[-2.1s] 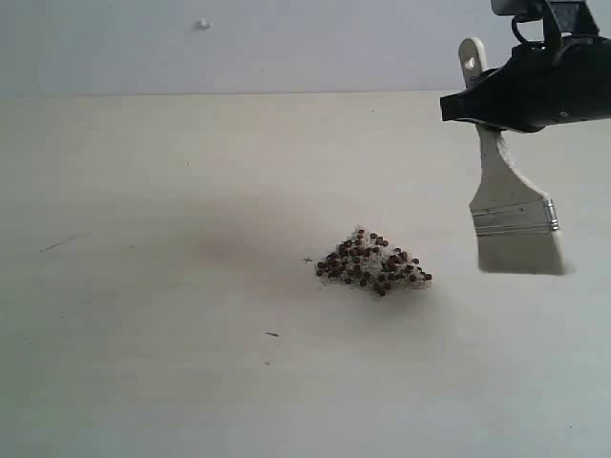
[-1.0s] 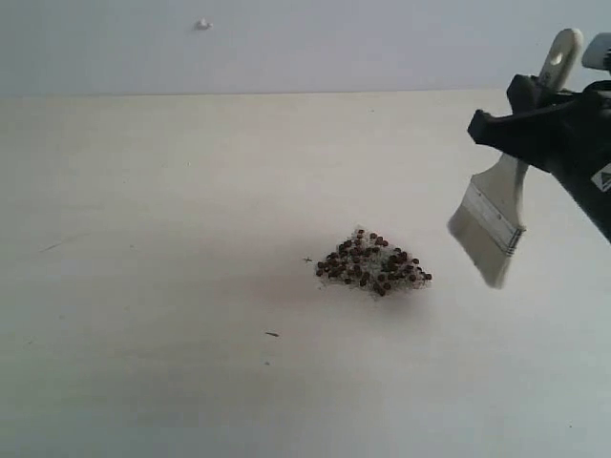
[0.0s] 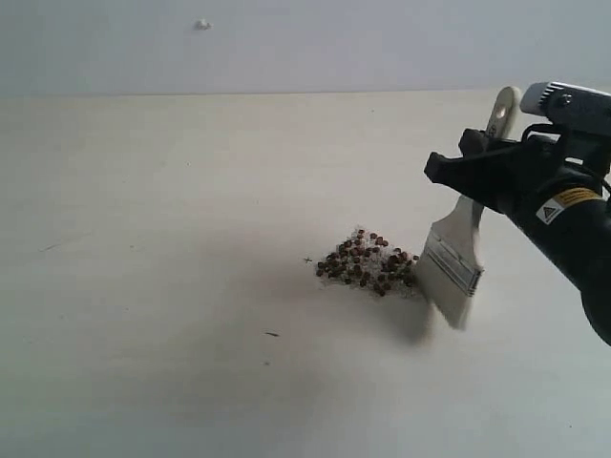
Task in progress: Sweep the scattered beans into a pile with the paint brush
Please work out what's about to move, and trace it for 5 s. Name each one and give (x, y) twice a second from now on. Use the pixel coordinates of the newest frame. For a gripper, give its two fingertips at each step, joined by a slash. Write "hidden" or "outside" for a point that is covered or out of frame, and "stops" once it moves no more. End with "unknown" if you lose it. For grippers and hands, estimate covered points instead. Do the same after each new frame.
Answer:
white paint brush: (463, 234) (462, 232) (461, 229) (457, 216) (453, 200) (472, 194) (492, 201) (492, 225) (475, 239) (442, 239) (442, 219)
robot's right gripper: (462, 140)/(470, 141) (469, 113)/(478, 113) (465, 139)/(474, 139) (430, 136)/(439, 136) (438, 107)/(447, 107) (450, 92)/(458, 93) (518, 115)/(527, 117) (500, 113)/(510, 115) (470, 163)/(479, 164) (431, 144)/(440, 145) (428, 120)/(437, 121)

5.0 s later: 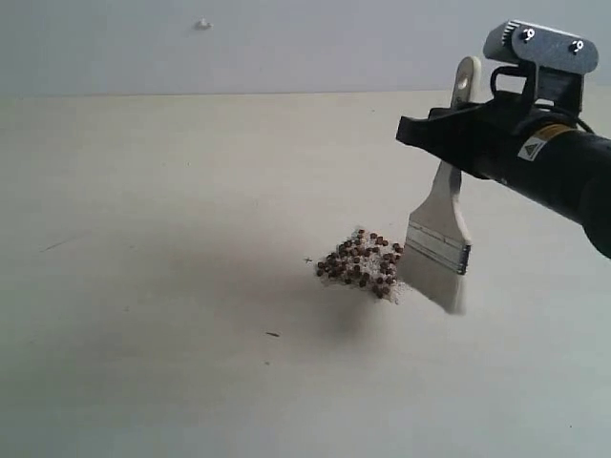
white paint brush: (442, 219) (461, 164) (451, 160) (418, 167) (440, 148) (502, 155) hidden hidden hidden hidden (505, 265)
robot's right gripper: (428, 120)/(437, 121) (435, 65)/(445, 63) (424, 78)/(431, 76) (373, 107)/(378, 104) (394, 42)/(401, 38) (447, 63)/(454, 64) (478, 63)/(485, 65) (592, 49)/(601, 47) outside (503, 201)/(510, 203) (456, 185)/(462, 188)

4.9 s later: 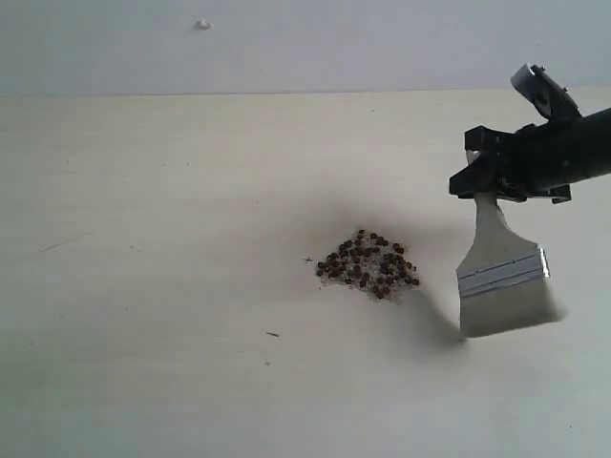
white paint brush: (502, 267) (516, 258) (519, 261) stops
robot's right gripper: (450, 191)/(455, 194) (459, 187)/(466, 190) (481, 177)/(507, 181) (543, 133)/(544, 133) outside outside outside outside outside outside outside

